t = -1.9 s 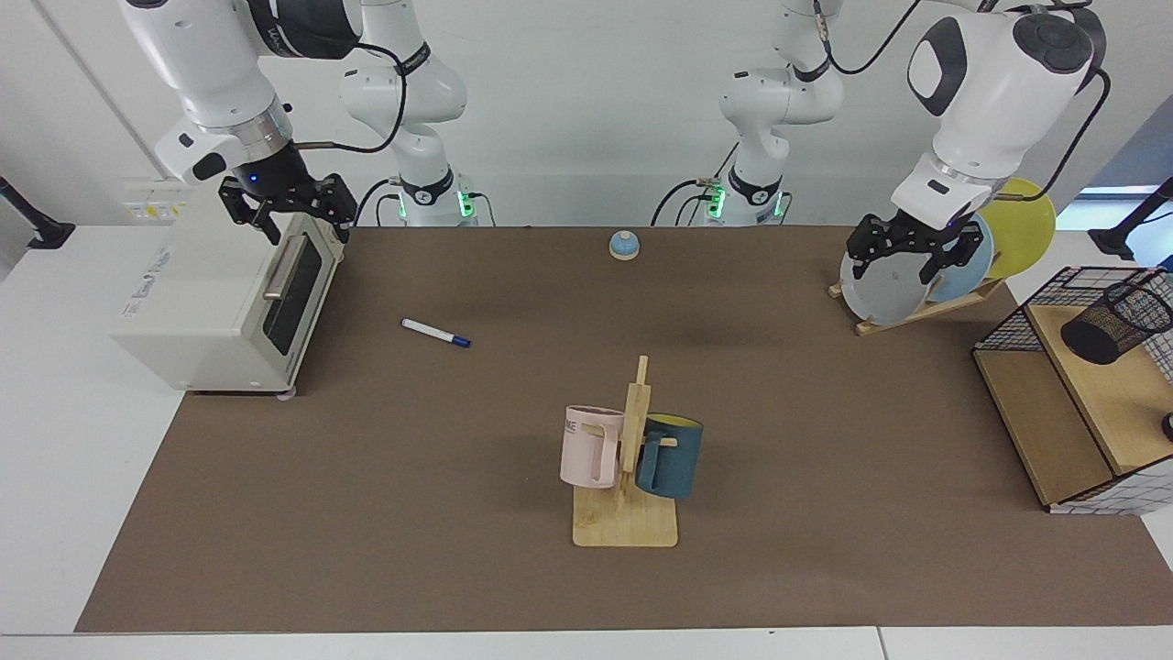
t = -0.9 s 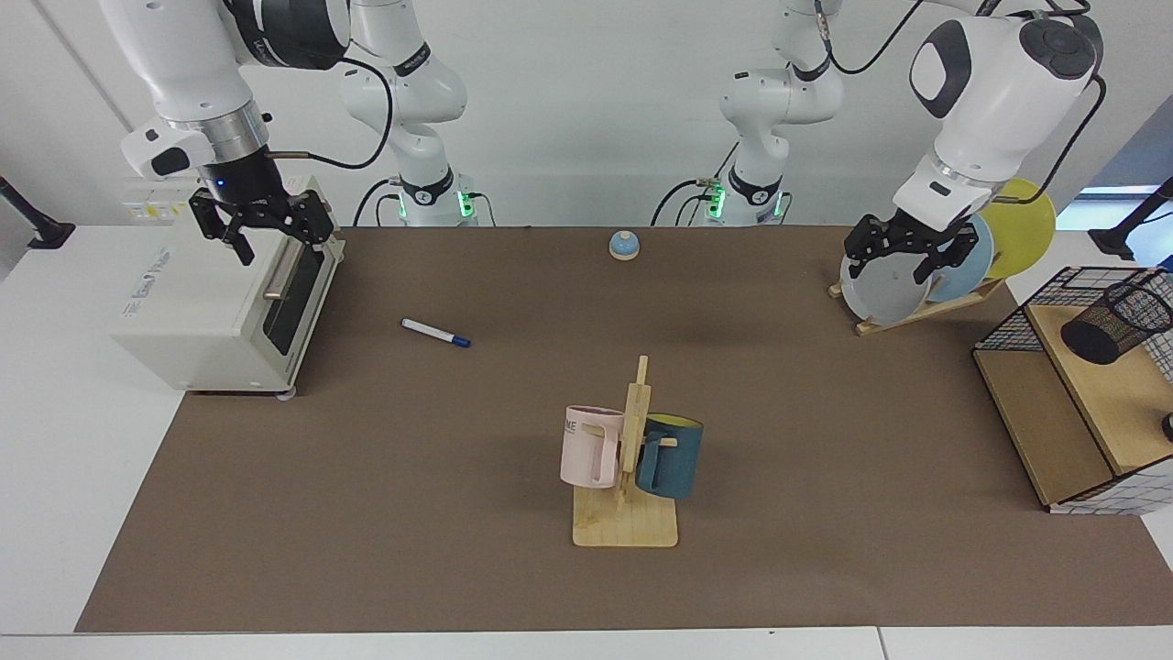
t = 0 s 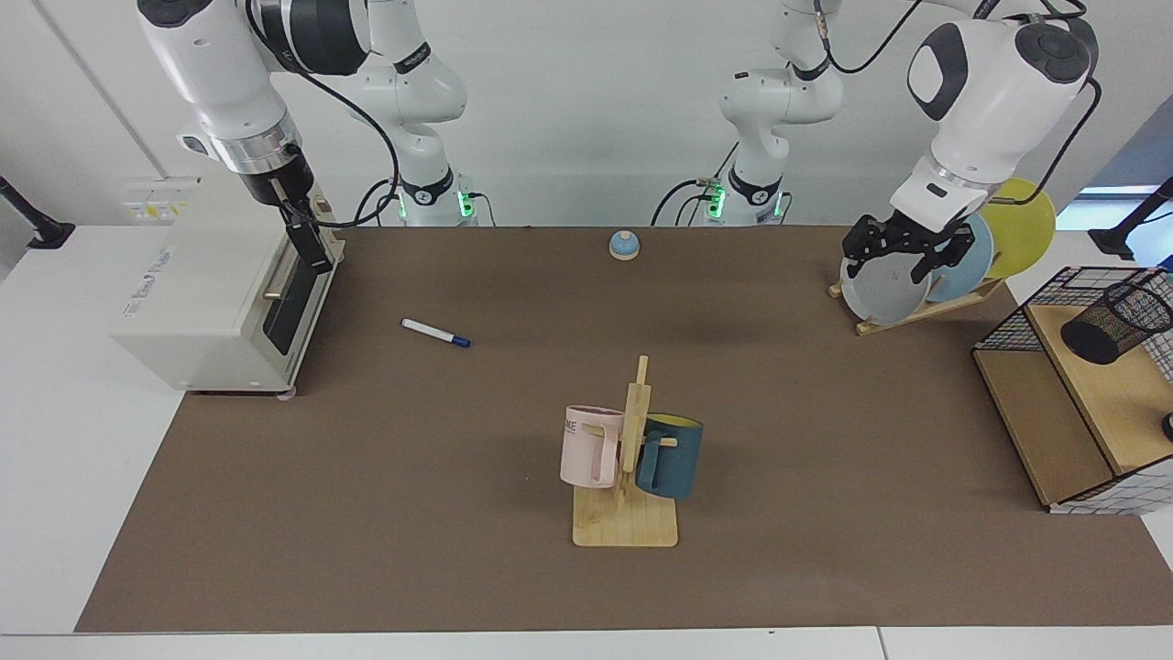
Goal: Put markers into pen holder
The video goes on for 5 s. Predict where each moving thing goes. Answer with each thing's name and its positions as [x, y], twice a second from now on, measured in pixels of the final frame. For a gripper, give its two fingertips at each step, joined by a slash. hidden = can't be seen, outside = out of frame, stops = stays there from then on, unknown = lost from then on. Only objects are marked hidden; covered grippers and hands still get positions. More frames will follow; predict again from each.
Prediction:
white marker with blue cap: [436, 332] [436, 332] [436, 332] [436, 332] [436, 332] [436, 332] [437, 331] [442, 321] [444, 298] [443, 252] [497, 237]
robot's left gripper: [853, 275]/[913, 280] [850, 274]/[910, 280] [849, 274]/[909, 280] [849, 275]/[909, 281] [847, 277]/[907, 283] [847, 275]/[907, 281] [850, 276]/[909, 282] [865, 282]/[927, 287] [864, 294]/[926, 299] [860, 289]/[924, 303] [840, 281]/[899, 311]
robot's right gripper: [313, 230]/[326, 271] [347, 228]/[337, 268] [370, 233]/[358, 279] [398, 278]/[387, 321] [408, 287]/[397, 329] [416, 298]/[406, 339] [424, 301]/[417, 338] [420, 318]/[418, 327] [415, 301]/[416, 310] [403, 263]/[403, 273] [463, 250]/[464, 259]

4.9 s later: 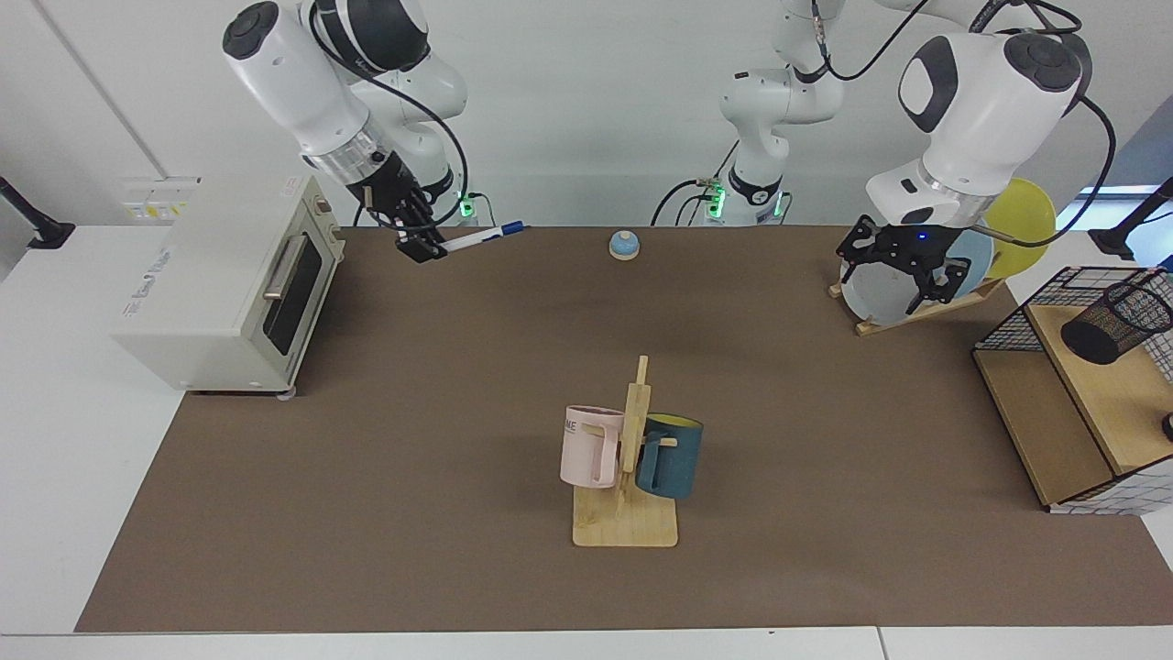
white marker with blue cap: [482, 236] [560, 241] [616, 248] [652, 251] [665, 250] [667, 248] [666, 247] [696, 257] [820, 280] [958, 292] [1059, 279]
robot's left gripper: [848, 282]/[908, 311] [809, 269]/[853, 312] [764, 266]/[781, 312] [719, 246]/[727, 288] [690, 224]/[696, 262] [687, 244]/[690, 259] [687, 251]/[688, 257] [716, 253]/[718, 260] [854, 272]/[860, 279] [996, 272]/[1004, 280] [1107, 257]/[1115, 265]
robot's right gripper: [444, 250]/[444, 259] [526, 252]/[526, 261] [578, 259]/[579, 268] [618, 261]/[619, 270] [628, 260]/[629, 270] [631, 259]/[631, 268] [630, 259]/[631, 268] [608, 253]/[613, 287] [499, 240]/[518, 276] [402, 252]/[441, 279] [322, 282]/[381, 290]

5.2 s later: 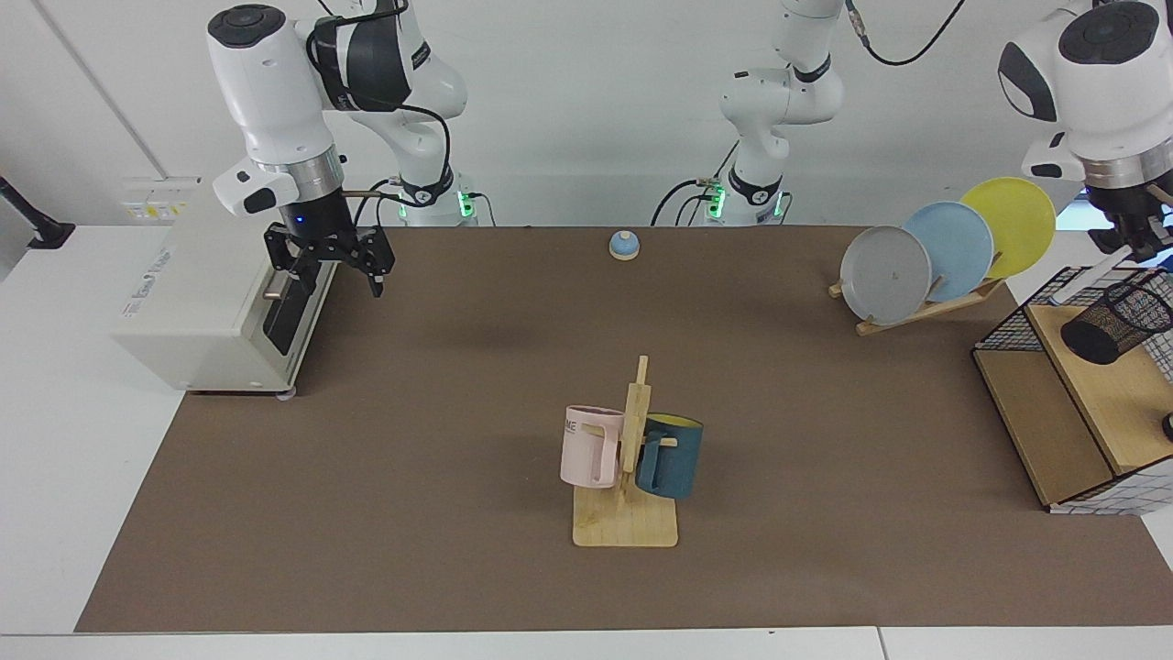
white marker with blue cap: [1092, 275] [1154, 283] [1166, 305] [1128, 321] [1116, 312] stops
robot's left gripper: [1143, 251]/[1150, 259] outside outside outside [1080, 300]/[1128, 344] [948, 323]/[1003, 362] [863, 326]/[928, 345] [857, 267]/[923, 276] [857, 284]/[921, 292] [860, 289]/[924, 295] [865, 290]/[929, 296]
robot's right gripper: [315, 292]/[377, 294] [288, 297]/[357, 294] [287, 259]/[355, 256] [289, 241]/[358, 238] [293, 227]/[361, 223] stops

